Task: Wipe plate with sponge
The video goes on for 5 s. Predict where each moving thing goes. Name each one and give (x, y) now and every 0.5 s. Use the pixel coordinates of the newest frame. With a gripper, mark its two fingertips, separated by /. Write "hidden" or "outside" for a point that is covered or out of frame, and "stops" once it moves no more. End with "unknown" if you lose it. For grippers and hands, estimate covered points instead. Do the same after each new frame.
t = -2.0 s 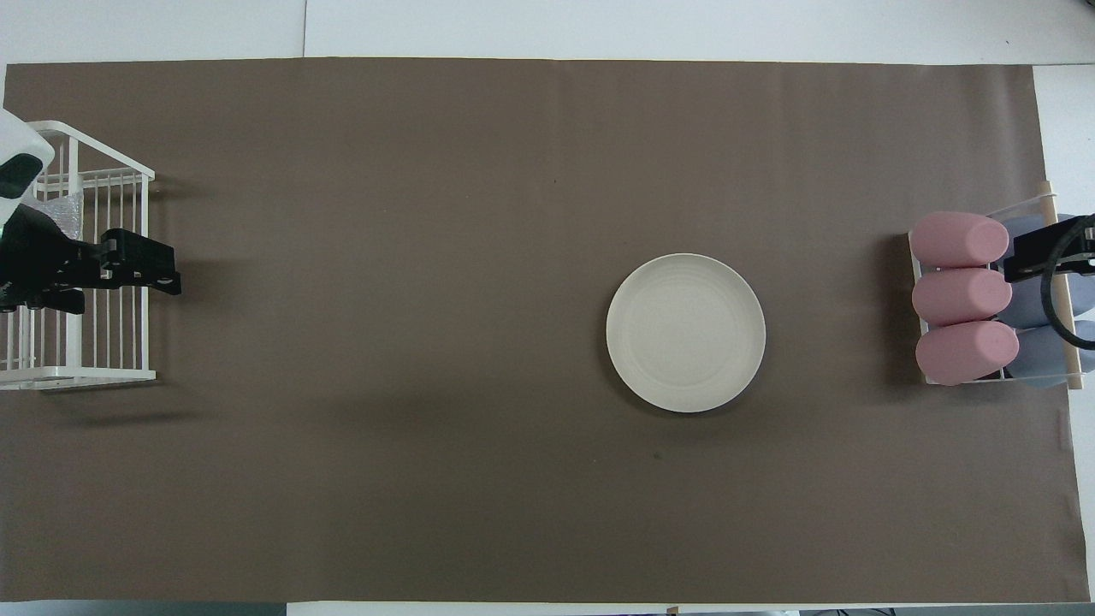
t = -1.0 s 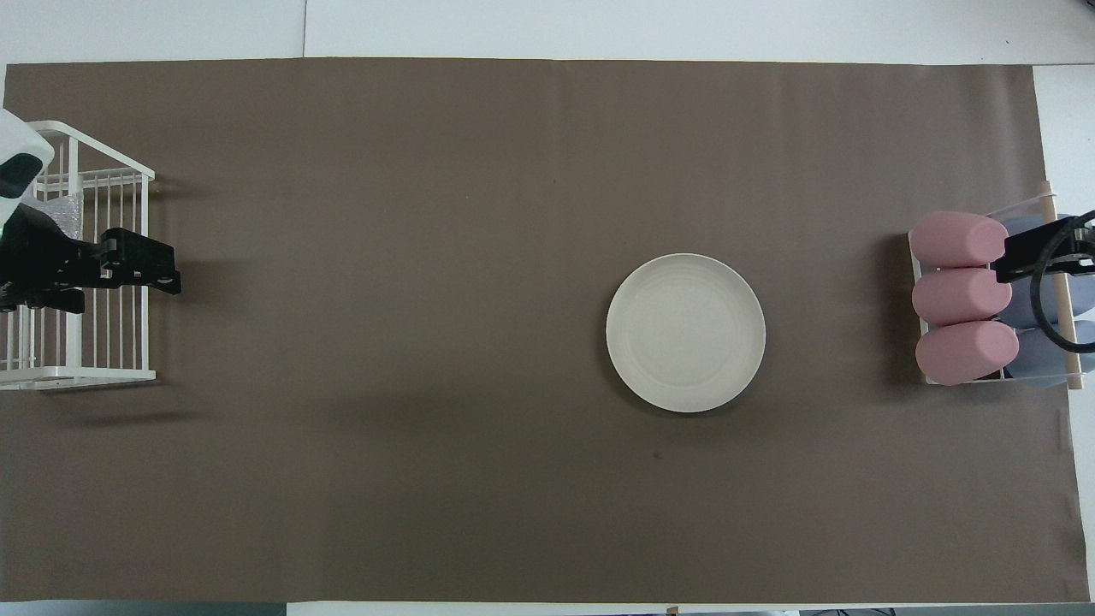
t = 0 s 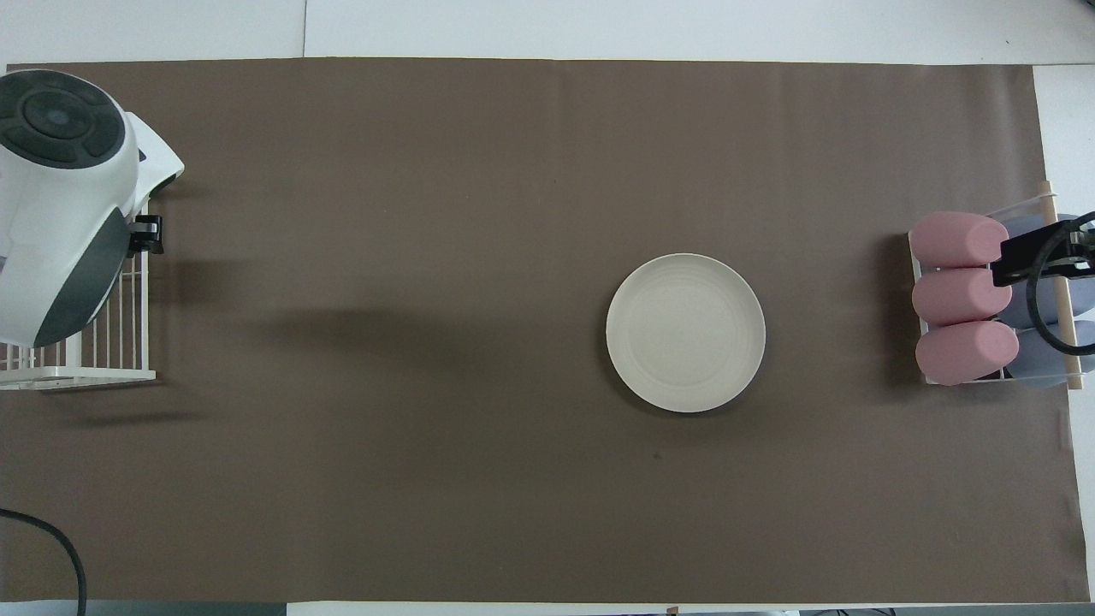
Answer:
silver mesh sponge: hidden hidden hidden hidden hidden (156, 245) (230, 241) (315, 262) (381, 295) (438, 345) (481, 367)
robot's left gripper: (122, 246)/(21, 238) (109, 233)/(17, 215) (98, 235)/(25, 221) (62, 231)/(56, 230) (62, 209)/(56, 208) (130, 222)/(125, 223) (214, 221)/(211, 223) (301, 242)/(299, 244) (356, 286)/(355, 288) (411, 342)/(411, 342) (455, 360)/(455, 360)
robot's right gripper: outside/(1002, 273) outside/(998, 273) (1029, 284)/(928, 253) (966, 300)/(890, 230) (842, 281)/(811, 186) (793, 301)/(777, 203) (776, 334)/(760, 237) (741, 377)/(722, 282) (658, 385)/(637, 300) (611, 362)/(597, 282) (570, 389)/(556, 308)

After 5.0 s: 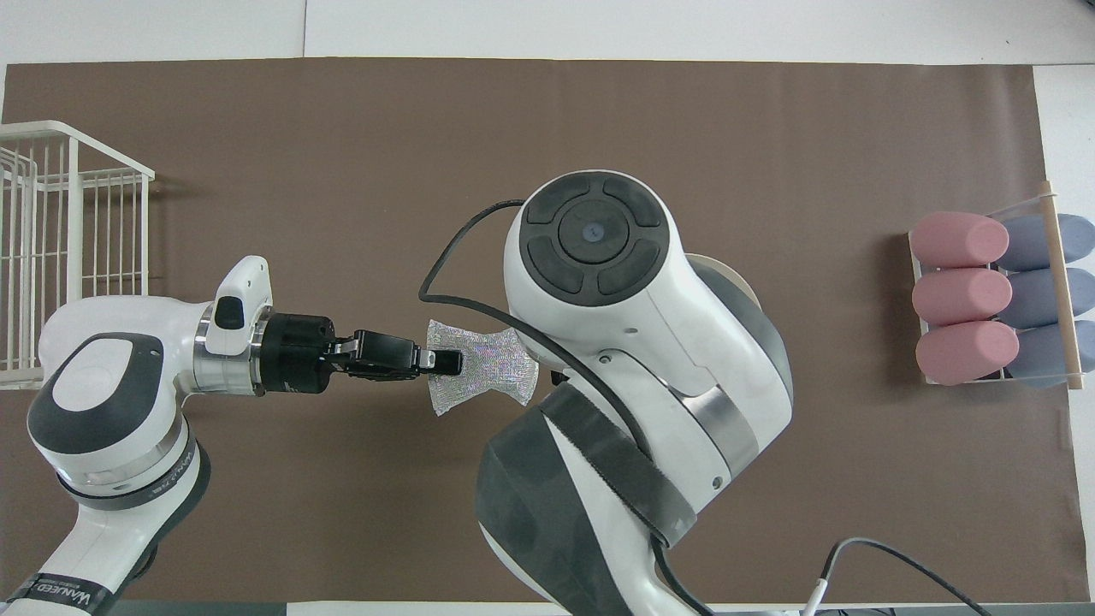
silver mesh sponge: (482, 368) (481, 368) (481, 368) (481, 368) (481, 368) (481, 368) (482, 368) (491, 365) (559, 336) (642, 309) (657, 323)
robot's left gripper: (455, 360)/(455, 361) (454, 360)/(454, 361) (454, 362)/(454, 363) (454, 362)/(454, 362) (454, 362)/(454, 363) (454, 362)/(454, 363) (454, 363)/(454, 364) (440, 355)/(442, 371) (430, 349)/(434, 368) (352, 347)/(344, 362) (276, 341)/(234, 349)
robot's right gripper: (569, 389)/(556, 308) (539, 396)/(527, 313) (525, 399)/(512, 317) (511, 410)/(496, 328) (508, 408)/(494, 327) (499, 396)/(492, 337) (495, 373)/(494, 357) (499, 370)/(497, 359) (568, 350)/(563, 339) (683, 294)/(674, 287) (673, 309)/(667, 302)

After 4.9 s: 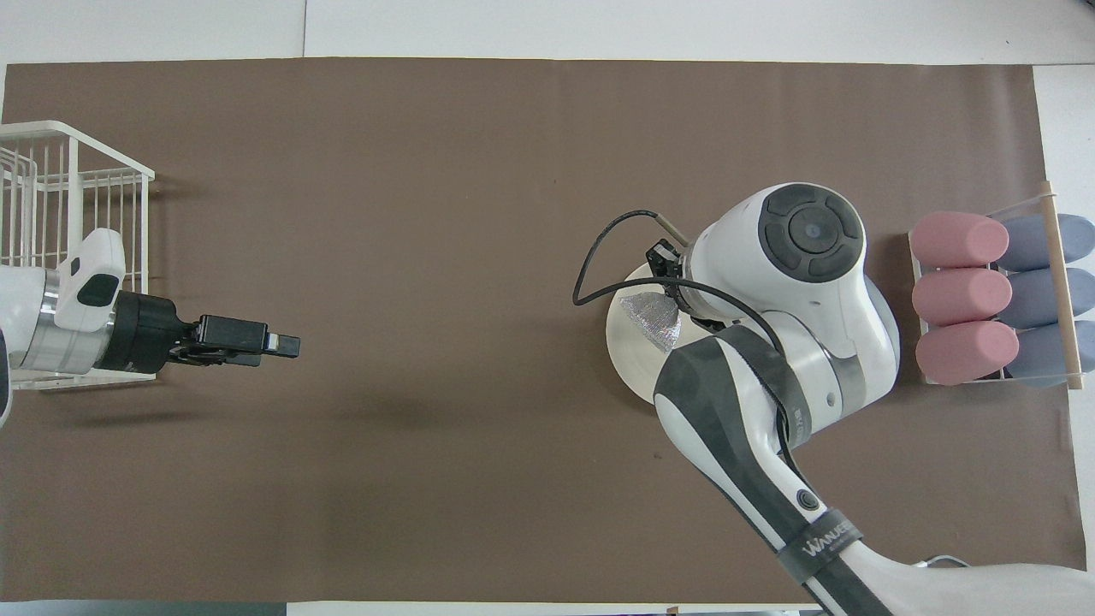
silver mesh sponge: (659, 317) (652, 340) (645, 347) (691, 339) (695, 344) (658, 358) (669, 352) (690, 343) (635, 363) (615, 357) (571, 349)
robot's left gripper: (294, 346)/(259, 356) (265, 337)/(219, 345) (240, 322)/(188, 326) (227, 307)/(174, 310) (227, 307)/(174, 310) (227, 307)/(174, 310) (227, 307)/(174, 310) (227, 307)/(174, 310) (227, 307)/(174, 310) (229, 307)/(175, 311) (238, 308)/(184, 310)
robot's right gripper: (676, 301)/(669, 293) (667, 325)/(662, 319) (664, 336)/(659, 330) (706, 325)/(700, 319) (721, 321)/(714, 315) (657, 348)/(651, 340) (684, 332)/(677, 324) (715, 319)/(707, 311) (654, 345)/(648, 336) (637, 349)/(630, 336) (588, 338)/(584, 327)

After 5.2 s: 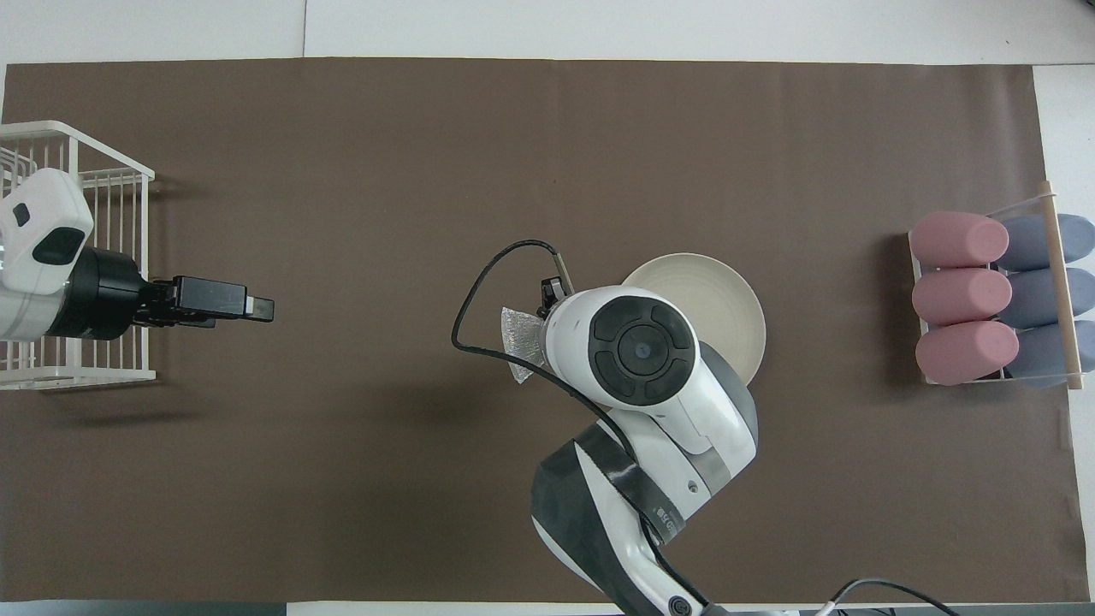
silver mesh sponge: (542, 344) (499, 341) (478, 339) (477, 338) (477, 337) (473, 333) (442, 327) (386, 329) (335, 332) hidden hidden
robot's left gripper: (266, 309)/(212, 317) (362, 321)/(337, 338) (436, 340)/(424, 353) (453, 347)/(447, 352) (457, 346)/(457, 346) (456, 344)/(455, 345) (422, 338)/(421, 339) (372, 339)/(369, 340) (319, 348)/(314, 348) (207, 356)/(202, 356) (109, 330)/(103, 329)
robot's right gripper: (558, 337)/(556, 327) (515, 338)/(514, 330) (492, 343)/(492, 335) (493, 340)/(492, 332) (495, 337)/(494, 320) (503, 349)/(496, 273) (663, 294)/(615, 232) (884, 262)/(798, 234) (987, 258)/(898, 265) (985, 256)/(893, 268) (1008, 274)/(912, 278)

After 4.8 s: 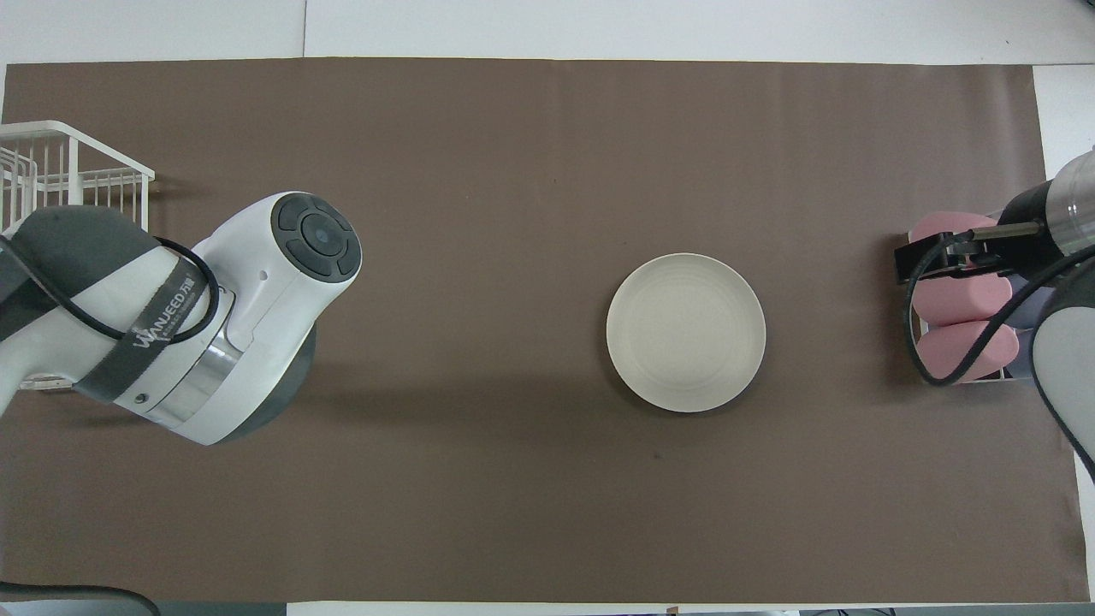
silver mesh sponge: hidden (65, 272) (22, 219) hidden hidden hidden hidden hidden hidden (51, 216) (51, 216)
robot's left gripper: (146, 342)/(141, 342) (96, 290)/(91, 289) (53, 240)/(48, 239) (46, 236)/(41, 235) (63, 239)/(48, 236) (95, 242)/(27, 229) (142, 234)/(52, 232) (195, 212)/(108, 231) (156, 240)/(64, 267) (156, 286)/(61, 307) (168, 291)/(74, 307)
robot's right gripper: (996, 264)/(902, 272) (1020, 275)/(921, 274) (1084, 298)/(984, 288) (1089, 299)/(995, 290) (1066, 280)/(973, 273) (1044, 278)/(951, 273) stops

